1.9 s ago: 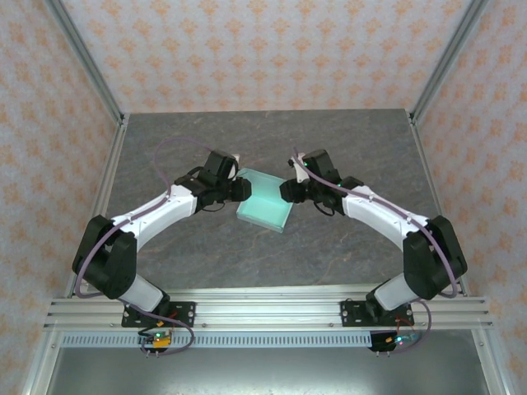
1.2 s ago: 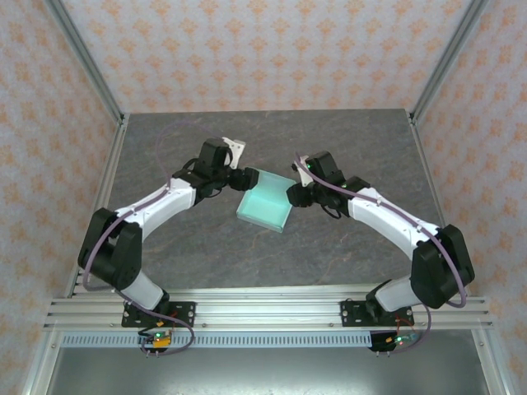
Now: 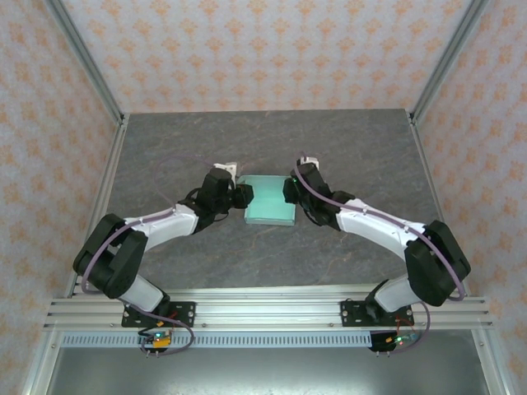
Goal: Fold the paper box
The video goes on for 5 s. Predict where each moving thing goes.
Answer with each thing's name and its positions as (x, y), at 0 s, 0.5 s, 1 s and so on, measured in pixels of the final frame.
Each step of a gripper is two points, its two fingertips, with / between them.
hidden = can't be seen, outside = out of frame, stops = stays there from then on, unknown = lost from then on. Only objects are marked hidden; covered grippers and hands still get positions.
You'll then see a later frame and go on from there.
robot's left gripper: (246, 190)/(251, 190) (241, 193)/(247, 192) (246, 190)/(252, 189) (247, 195)/(254, 194) (242, 197)/(258, 195) (222, 193)/(245, 187) (229, 176)/(253, 172) (230, 197)/(251, 198) (242, 196)/(253, 194) (247, 192)/(250, 190) (244, 190)/(246, 189)
robot's right gripper: (288, 184)/(294, 185) (288, 189)/(293, 190) (288, 189)/(292, 190) (290, 194)/(296, 195) (291, 198)/(303, 200) (297, 191)/(317, 198) (292, 169)/(316, 178) (291, 198)/(315, 203) (294, 184)/(312, 197) (280, 187)/(293, 203) (279, 184)/(291, 201)

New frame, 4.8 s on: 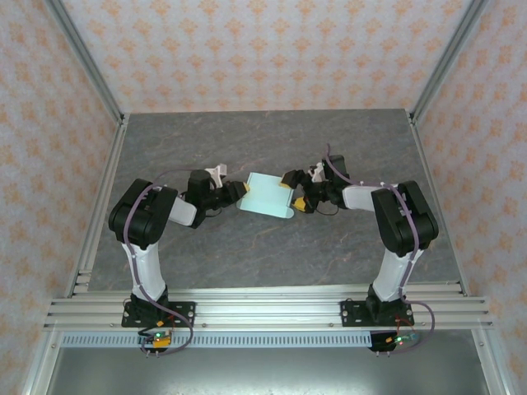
mint green paper box: (267, 195) (266, 194) (265, 191) (271, 194) (276, 201) (278, 204) (277, 203) (274, 205) (271, 210) stops
robot's left gripper: (244, 190)/(247, 189) (243, 190)/(246, 188) (239, 190)/(245, 186) (238, 194)/(255, 207) (259, 198)/(270, 220) (264, 201)/(268, 218) (266, 198)/(269, 210) (263, 202)/(265, 214) stops
robot's right gripper: (280, 184)/(291, 202) (279, 183)/(289, 200) (277, 187)/(281, 197) (281, 188)/(285, 198) (285, 200)/(290, 210) (286, 199)/(290, 210) (290, 192)/(297, 210) (312, 181)/(326, 191) (296, 199)/(307, 194) (292, 201)/(305, 194) (293, 203)/(300, 198)

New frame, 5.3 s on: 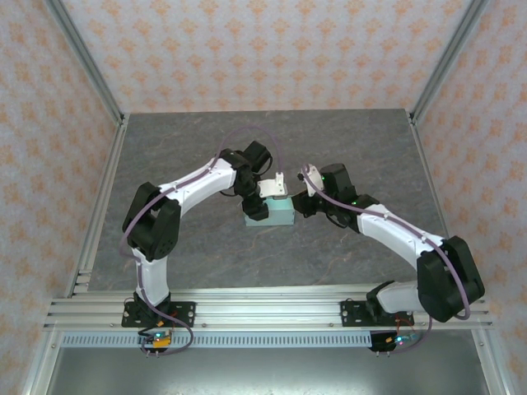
mint green paper box: (269, 211) (269, 208) (269, 207) (268, 206) (267, 205) (266, 204) (265, 203) stops
robot's left gripper: (263, 202)/(265, 216) (265, 199)/(269, 212) (265, 198)/(271, 211) (260, 184)/(270, 198) (234, 189)/(250, 195) (241, 190)/(251, 193) (243, 192)/(244, 192) (245, 192)/(246, 192) (246, 189)/(248, 189) (244, 189)/(246, 189) (242, 189)/(244, 189)

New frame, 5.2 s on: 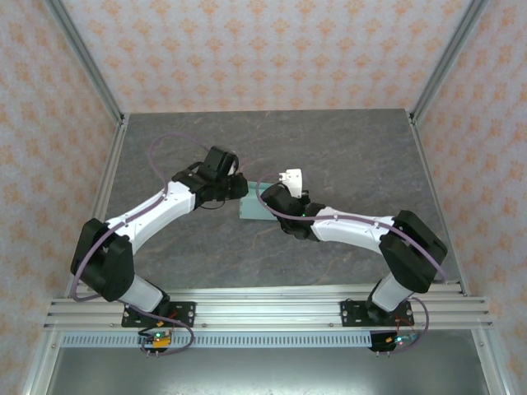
robot's left gripper: (241, 188)/(245, 188) (232, 185)/(242, 184) (228, 192)/(242, 194) (225, 197)/(240, 203) (234, 195)/(244, 200) (233, 186)/(245, 192) (235, 189)/(248, 196) (242, 189)/(242, 189) (242, 185)/(242, 185) (243, 188)/(243, 188) (243, 189)/(243, 189)

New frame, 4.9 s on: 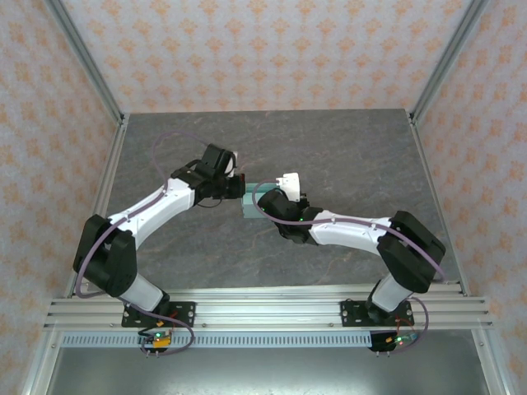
robot's left gripper: (242, 189)/(242, 189) (244, 190)/(244, 190) (244, 190)/(244, 190) (244, 192)/(244, 192) (243, 195)/(243, 195) (238, 195)/(238, 195) (238, 196)/(238, 196) (239, 197)/(239, 197) (240, 196)/(240, 196) (242, 197)/(245, 197) (231, 197)/(248, 201)
robot's right gripper: (290, 193)/(294, 193) (291, 193)/(295, 192) (291, 193)/(295, 192) (291, 193)/(295, 193) (292, 193)/(295, 193) (287, 190)/(297, 191) (293, 182)/(311, 190) (298, 172)/(310, 199) (279, 176)/(284, 203) (283, 186)/(286, 201) (284, 187)/(285, 199)

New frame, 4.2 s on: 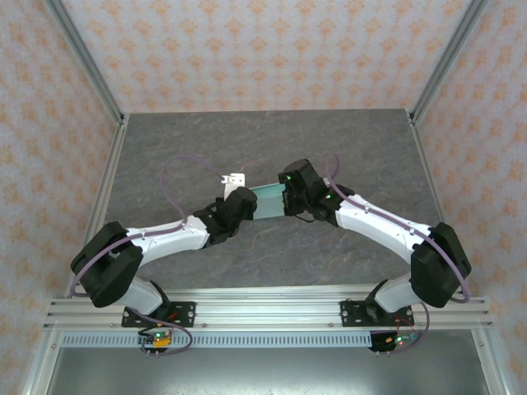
robot's left gripper: (240, 196)/(240, 196) (238, 200)/(247, 202) (226, 187)/(248, 191) (229, 188)/(250, 189) (227, 193)/(247, 193) (226, 192)/(245, 191) (226, 192)/(245, 191) (225, 188)/(248, 188) (222, 206)/(245, 207) (215, 210)/(239, 209) (225, 184)/(249, 180)
robot's right gripper: (281, 180)/(285, 200) (286, 191)/(288, 203) (283, 186)/(285, 198) (284, 187)/(285, 199) (287, 183)/(291, 199) (290, 186)/(295, 204) (284, 174)/(291, 193) (282, 180)/(289, 199) stops

